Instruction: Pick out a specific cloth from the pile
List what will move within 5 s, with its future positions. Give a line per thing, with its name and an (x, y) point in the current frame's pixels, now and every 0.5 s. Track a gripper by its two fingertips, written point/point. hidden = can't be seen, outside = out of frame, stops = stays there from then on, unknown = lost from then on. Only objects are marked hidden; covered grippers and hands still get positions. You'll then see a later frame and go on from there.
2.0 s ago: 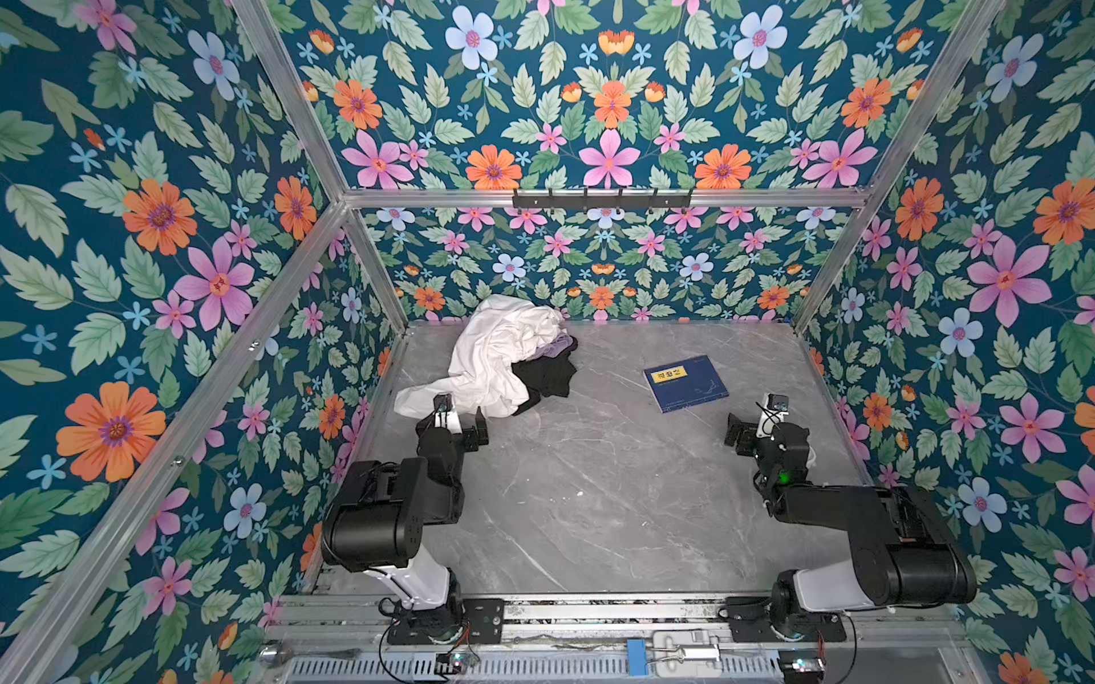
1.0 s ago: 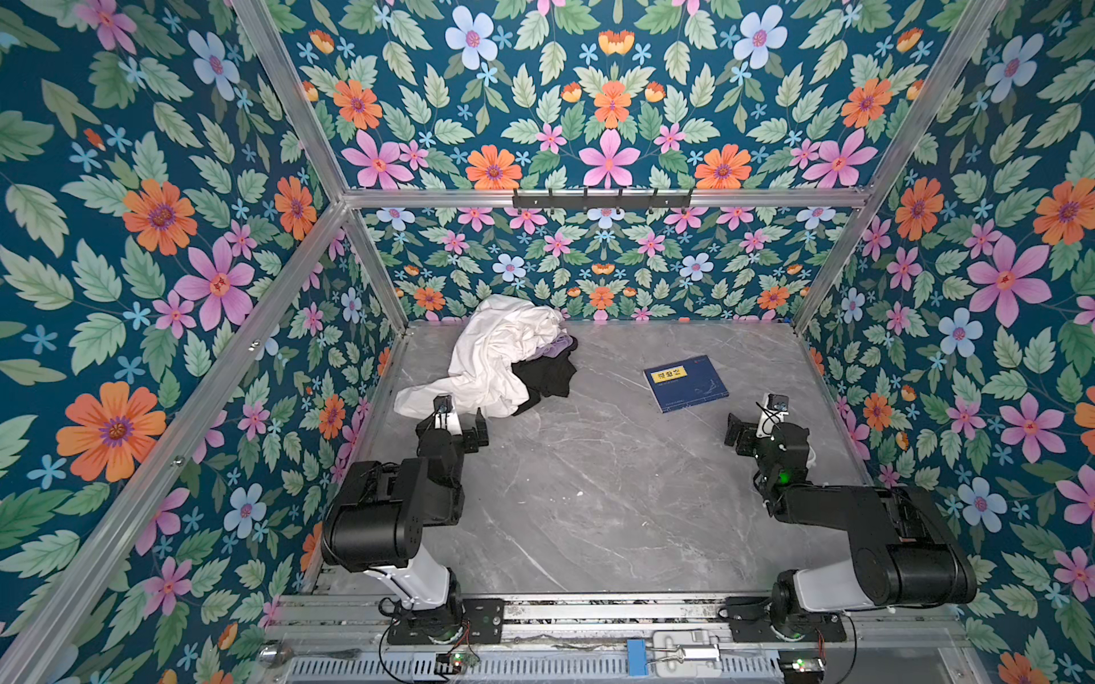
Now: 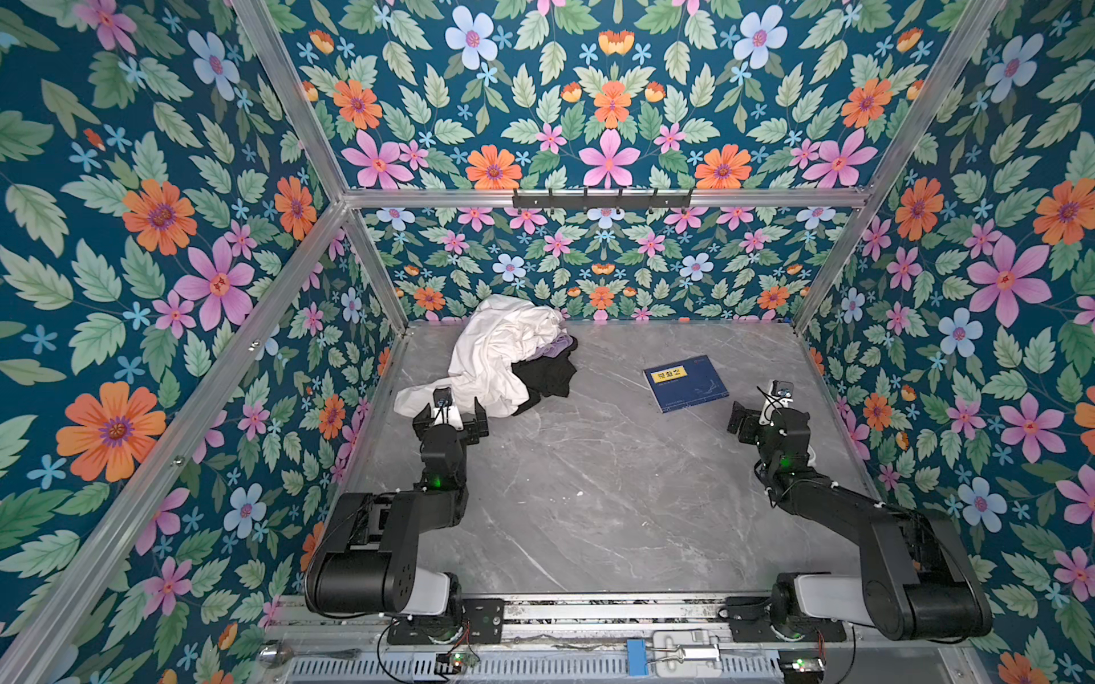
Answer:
robot's left gripper: (429, 406)/(472, 400) (438, 387)/(481, 380) (459, 381)/(499, 376) (486, 379)/(519, 374) (502, 377)/(532, 374) stops
robot's right gripper: (735, 405)/(777, 412) (724, 395)/(764, 404) (684, 387)/(717, 399) (632, 379)/(652, 391) (609, 379)/(620, 389) (591, 373)/(598, 379) (581, 367)/(587, 373) (570, 364)/(575, 368) stops

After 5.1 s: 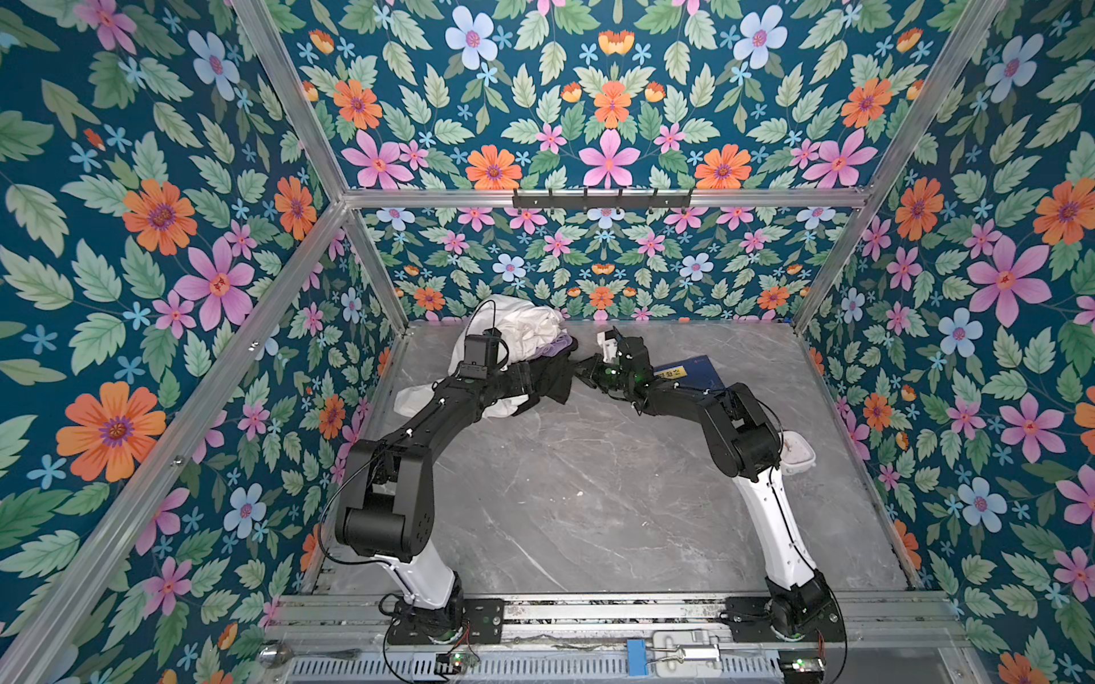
robot's left gripper: (506, 381)/(534, 376) (509, 373)/(537, 371) (500, 378)/(527, 371) (517, 359)/(540, 354) (517, 358)/(533, 355) (519, 362)/(530, 360) (518, 366)/(521, 365) (514, 356)/(514, 356) (510, 347)/(510, 347) (503, 313)/(504, 313) (483, 278)/(483, 277)
robot's right gripper: (568, 367)/(569, 367) (566, 348)/(566, 348) (574, 334)/(574, 335) (586, 376)/(586, 376) (585, 381)/(585, 381) (584, 381)/(585, 382) (585, 385)/(585, 385) (585, 385)/(586, 385) (585, 383)/(586, 384) (582, 373)/(583, 373) (579, 370)/(580, 370)

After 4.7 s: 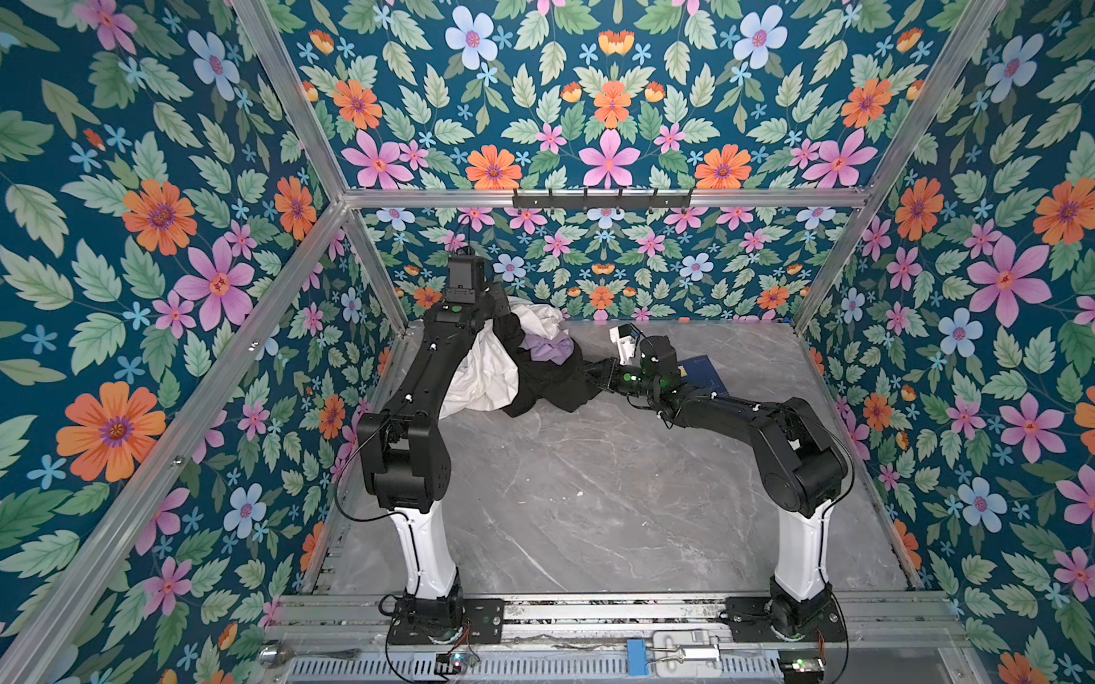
black cloth: (547, 371) (536, 359) (531, 355) (529, 349) (531, 346) (537, 341) (544, 338) (552, 335) (559, 329) (561, 325) (568, 341)
white cloth: (486, 361) (484, 364) (484, 366) (484, 368) (484, 368) (484, 370) (485, 372) (488, 375) (489, 377) stops
purple cloth: (547, 347) (547, 345) (546, 345) (545, 343) hidden hidden hidden (510, 388) (511, 390) (510, 399) hidden
robot's left gripper: (494, 296)/(494, 296) (482, 269)/(482, 269) (480, 262)/(480, 262) (478, 251)/(478, 251) (474, 241)/(475, 241) (491, 235)/(491, 235) (495, 225)/(495, 225) (505, 220)/(505, 220) (514, 206)/(514, 206) (506, 192)/(506, 192) (533, 218)/(533, 218)
robot's right gripper: (581, 370)/(581, 370) (579, 370)/(580, 370) (580, 347)/(581, 347) (585, 319)/(585, 319) (589, 295)/(589, 295) (593, 284)/(593, 284) (602, 271)/(602, 271) (612, 260)/(612, 260) (624, 249)/(625, 249) (634, 232)/(634, 231) (614, 233)/(614, 232)

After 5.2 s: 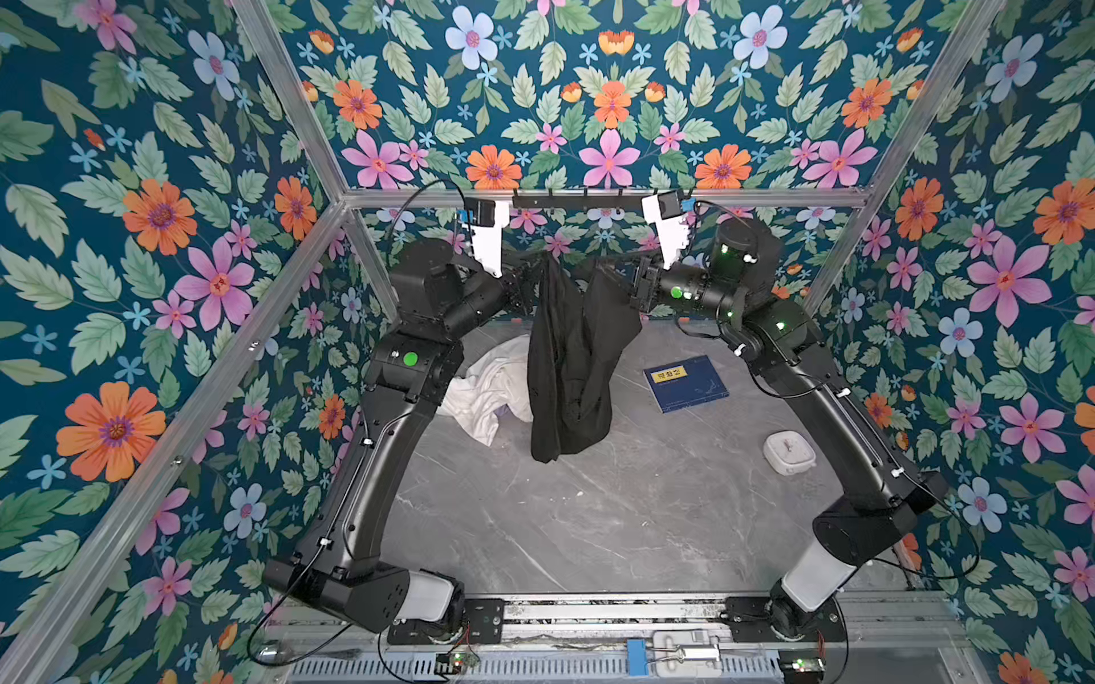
black cloth: (573, 356) (575, 393) (573, 405) (585, 416) (588, 422) (589, 426) (585, 427) (581, 426) (577, 426) (571, 425) (570, 419)
robot's left gripper: (547, 254)/(547, 254) (570, 297)/(570, 297) (579, 311)/(579, 311) (578, 318)/(579, 318) (579, 338)/(579, 338) (586, 354)/(586, 354) (589, 357)/(589, 357) (595, 356)/(595, 356) (603, 361)/(603, 361) (603, 362)/(603, 362) (591, 354)/(610, 360)
robot's right gripper: (597, 263)/(598, 263) (590, 314)/(590, 314) (578, 329)/(581, 328) (582, 338)/(584, 336) (626, 367)/(636, 367) (648, 402)/(672, 415) (640, 415)/(647, 421) (618, 390)/(619, 390) (592, 385)/(599, 382) (574, 385)/(581, 378) (576, 370)/(576, 369)

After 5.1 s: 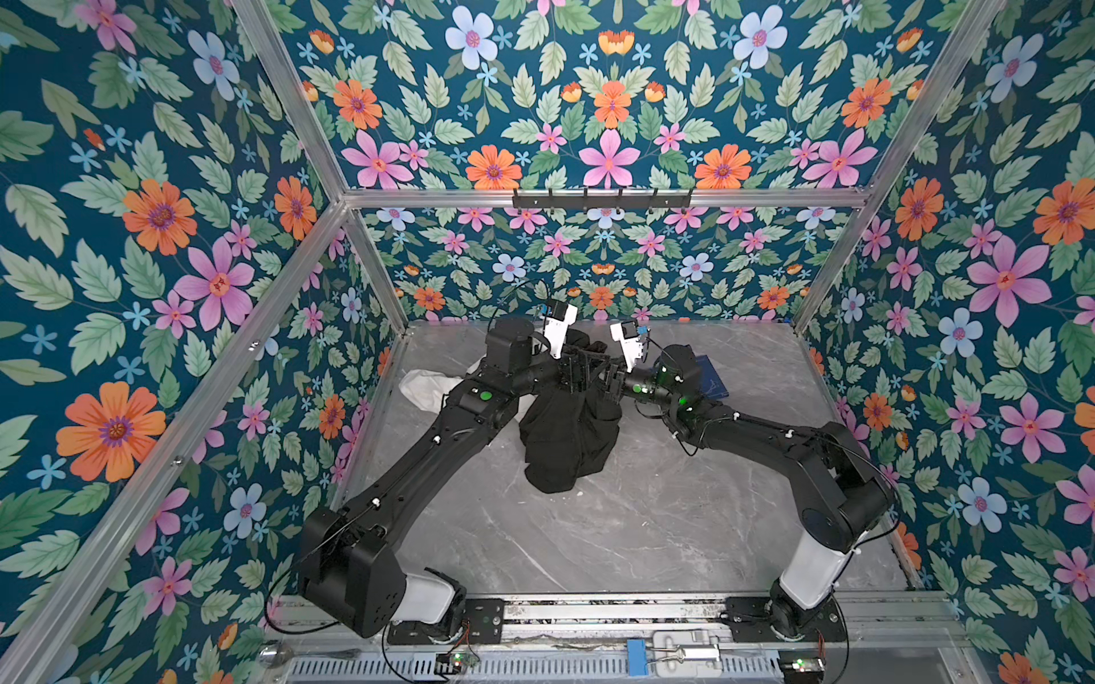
black cloth: (570, 417) (577, 383) (585, 344) (591, 309) (593, 301) (594, 294) (594, 280) (620, 315) (648, 431) (619, 504) (615, 518)
purple cloth: hidden hidden hidden hidden hidden hidden (595, 372) (592, 416) hidden (592, 416) (592, 416)
robot's left gripper: (586, 351)/(609, 358) (549, 324)/(580, 335) (530, 331)/(560, 339) (526, 347)/(554, 354) (534, 370)/(563, 381) (578, 333)/(587, 338) (570, 282)/(571, 282) (583, 309)/(584, 310) (635, 427)/(636, 428) (565, 481)/(596, 496) (558, 467)/(594, 488)
robot's right gripper: (577, 367)/(578, 366) (578, 319)/(579, 319) (583, 274)/(583, 274) (583, 219)/(583, 219) (589, 216)/(589, 216) (576, 231)/(576, 230) (595, 218)/(595, 218) (638, 254)/(638, 253) (669, 369)/(669, 369) (653, 494)/(653, 494) (659, 506)/(667, 507)

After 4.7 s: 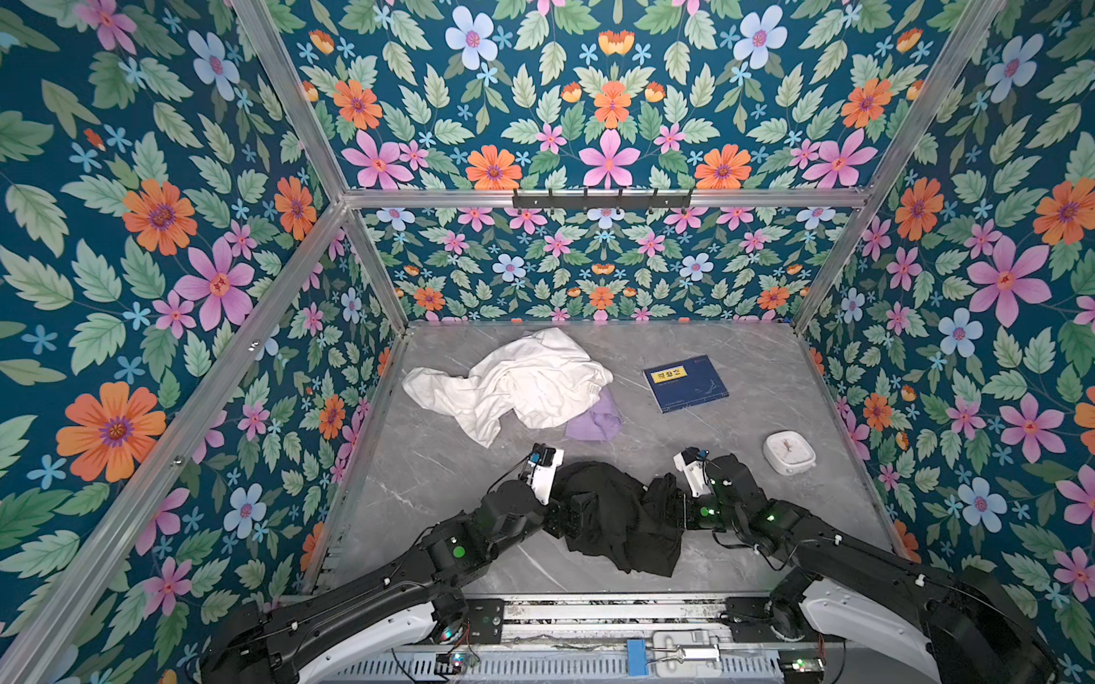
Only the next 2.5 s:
robot's left gripper: (560, 477)/(597, 496) (549, 462)/(587, 482) (461, 450)/(505, 449) (435, 427)/(474, 424) (424, 422)/(465, 413) (423, 418)/(465, 409)
robot's right gripper: (655, 511)/(657, 511) (659, 495)/(678, 498) (684, 448)/(724, 443) (720, 437)/(761, 434) (724, 419)/(764, 420) (721, 420)/(760, 420)

